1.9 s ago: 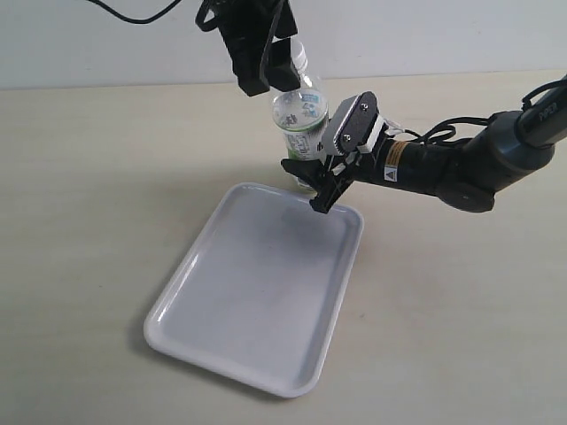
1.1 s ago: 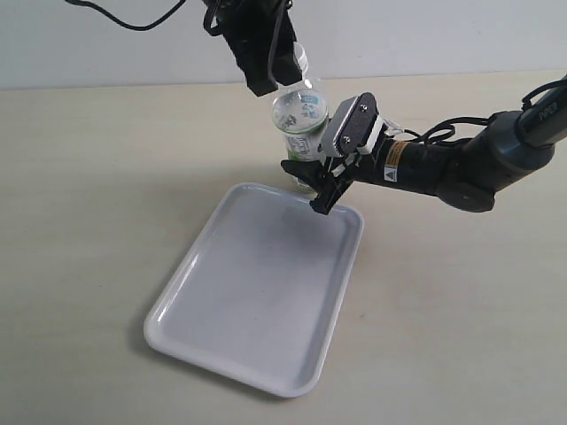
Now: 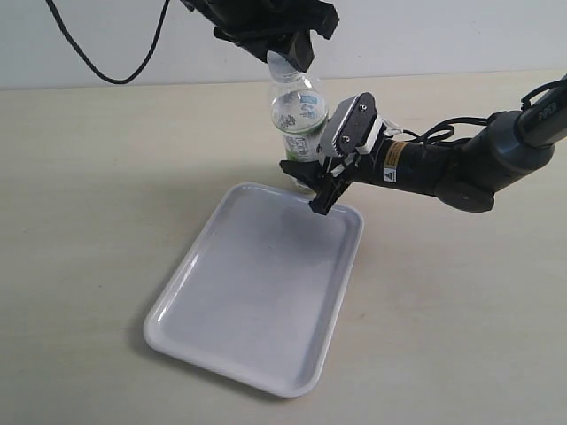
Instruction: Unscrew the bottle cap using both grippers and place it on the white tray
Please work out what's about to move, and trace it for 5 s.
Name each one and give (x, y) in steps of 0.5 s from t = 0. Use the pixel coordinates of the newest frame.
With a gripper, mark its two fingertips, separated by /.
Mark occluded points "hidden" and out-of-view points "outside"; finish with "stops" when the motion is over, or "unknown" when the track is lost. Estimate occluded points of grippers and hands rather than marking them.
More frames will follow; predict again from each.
white bottle cap: (285, 60) (287, 58) (288, 56) (289, 56) (289, 56) (288, 57) (288, 58) (285, 48) (277, 22) (244, 5) (260, 144)
clear bottle with lime label: (300, 121) (301, 121) (301, 121) (301, 121) (301, 121) (301, 121) (301, 121) (302, 121) (303, 119) (308, 115) (315, 111)
robot's left gripper: (274, 51)/(310, 60) (268, 25)/(321, 46) (253, 0)/(285, 49) (290, 2)/(290, 63) (296, 29)/(296, 86) (293, 31)/(292, 85) (291, 39)/(291, 76) (276, 46)/(308, 60) (264, 16)/(303, 23) outside/(267, 18) (259, 128)/(260, 163)

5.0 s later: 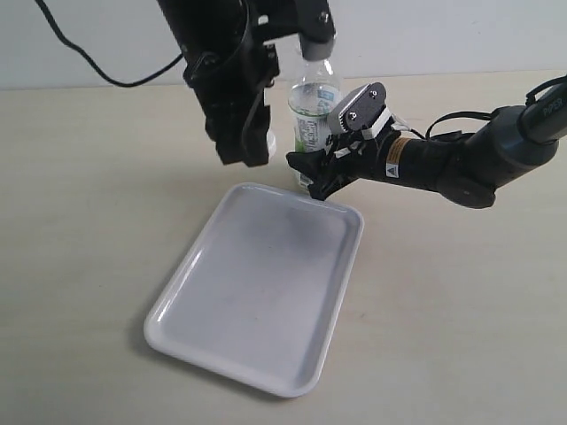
white bottle cap: (260, 144) (262, 184) (264, 224) (267, 264) stops
robot's left gripper: (259, 128)/(260, 163) (269, 211)/(260, 246) (277, 256)/(267, 288) (278, 244)/(269, 291) (269, 204)/(263, 254) (266, 203)/(262, 253) (266, 203)/(261, 253) (267, 201)/(262, 252) (267, 201)/(262, 252) (261, 201)/(264, 250) (217, 221)/(217, 222)
robot's right gripper: (288, 158)/(313, 133) (289, 157)/(314, 132) (290, 156)/(315, 132) (290, 156)/(316, 132) (292, 151)/(319, 128) (284, 153)/(328, 118) (288, 119)/(337, 85) (283, 86)/(335, 54) outside outside outside

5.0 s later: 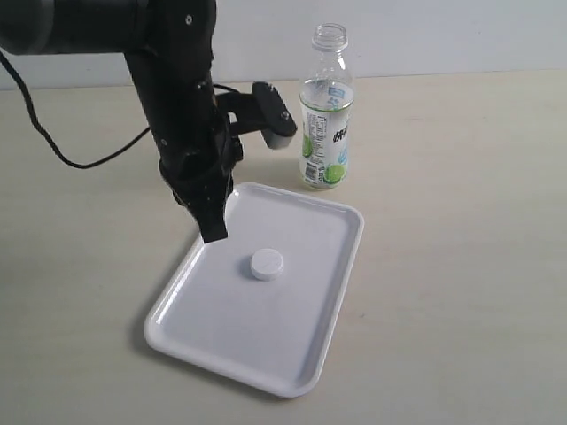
robot's left gripper: (217, 221)/(217, 222) (109, 87)/(110, 88) outside outside outside outside outside outside outside outside outside

